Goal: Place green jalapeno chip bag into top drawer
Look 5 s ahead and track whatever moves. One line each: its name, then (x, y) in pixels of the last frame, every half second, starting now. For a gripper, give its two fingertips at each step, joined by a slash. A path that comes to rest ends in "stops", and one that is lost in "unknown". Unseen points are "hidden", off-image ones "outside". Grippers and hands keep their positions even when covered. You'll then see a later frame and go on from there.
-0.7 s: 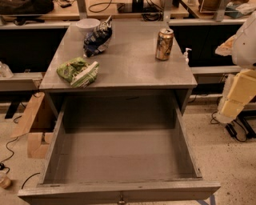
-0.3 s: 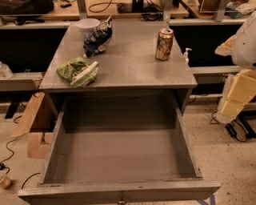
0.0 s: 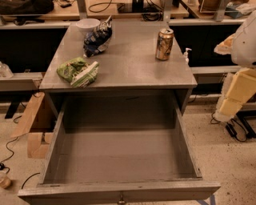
robot gripper with yellow fingers: (219, 118)/(216, 50) (180, 95)/(180, 38) (152, 84)/(154, 32) (130, 78)/(133, 29) (108, 72)/(112, 26) (83, 76)/(84, 34) (72, 80)/(74, 46) (68, 82)/(71, 58) (68, 80)/(71, 63) (68, 77)/(70, 67) (68, 77)/(70, 68)

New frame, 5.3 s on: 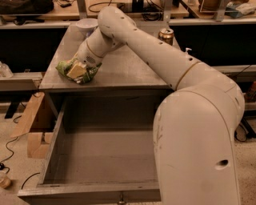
green jalapeno chip bag: (79, 70) (81, 67) (85, 58) (88, 53) (92, 57) (99, 66) (110, 76) (121, 92) (131, 105) (137, 113) (140, 117)
robot gripper with yellow fingers: (68, 76)/(70, 68) (69, 74)/(72, 65) (73, 65)/(75, 56) (75, 59)/(77, 50) (77, 62)/(80, 53) (83, 70)/(86, 59) (93, 78)/(98, 67) (106, 93)/(111, 81) (118, 105)/(122, 95) (125, 112)/(129, 104) (128, 117)/(132, 110)

